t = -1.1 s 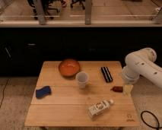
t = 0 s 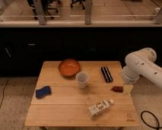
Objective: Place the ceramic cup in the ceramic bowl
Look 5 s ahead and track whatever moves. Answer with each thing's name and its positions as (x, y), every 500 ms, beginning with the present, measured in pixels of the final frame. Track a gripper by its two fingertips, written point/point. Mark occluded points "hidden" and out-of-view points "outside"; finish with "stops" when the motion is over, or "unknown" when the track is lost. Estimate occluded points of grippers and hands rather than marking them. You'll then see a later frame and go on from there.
robot's right gripper: (125, 93)/(120, 75) (125, 93)/(120, 75) (124, 93)/(120, 75) (116, 91)/(110, 73) (109, 90)/(103, 72) (102, 89)/(95, 71) (99, 89)/(91, 72) (96, 89)/(88, 73) (95, 90)/(86, 75) (93, 91)/(85, 77) (93, 92)/(83, 78)

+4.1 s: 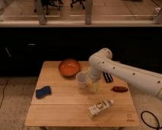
translucent white cup: (82, 79) (81, 78) (81, 77) (80, 76) (79, 75) (78, 74) (77, 73) (76, 73) (76, 72) (75, 71) (74, 70)
robot's right gripper: (94, 90)/(86, 75) (93, 92)/(84, 77) (92, 92)/(83, 78) (92, 93)/(82, 79) (89, 90)/(84, 83) (87, 85)/(86, 84) (86, 80)/(86, 80) (84, 76)/(83, 76) (81, 74)/(80, 73) (77, 71)/(77, 70) (77, 69)/(76, 69)

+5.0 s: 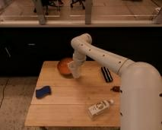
translucent white cup: (74, 70) (74, 69) (73, 69) (73, 68) (73, 68) (73, 68) (72, 67) (72, 67) (72, 67) stops
orange ceramic bowl: (68, 67) (67, 66) (67, 66) (67, 65) (66, 65) (66, 65) (66, 64) (65, 64) (65, 64) stops
robot's right gripper: (77, 69)/(76, 69) (76, 68)/(75, 68) (75, 67)/(75, 67) (74, 67)/(74, 67) (74, 67)/(73, 66) (74, 67)/(73, 66) stops

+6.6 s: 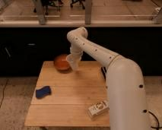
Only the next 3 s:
translucent white cup: (72, 62) (71, 58) (69, 55) (68, 54) (66, 52) (64, 53) (63, 53)
robot's right gripper: (75, 62)/(75, 61) (74, 59)/(73, 58) (73, 55)/(72, 54) (72, 54)/(71, 53) (70, 53)/(69, 53) (67, 53)/(66, 52) (66, 54)/(65, 53)

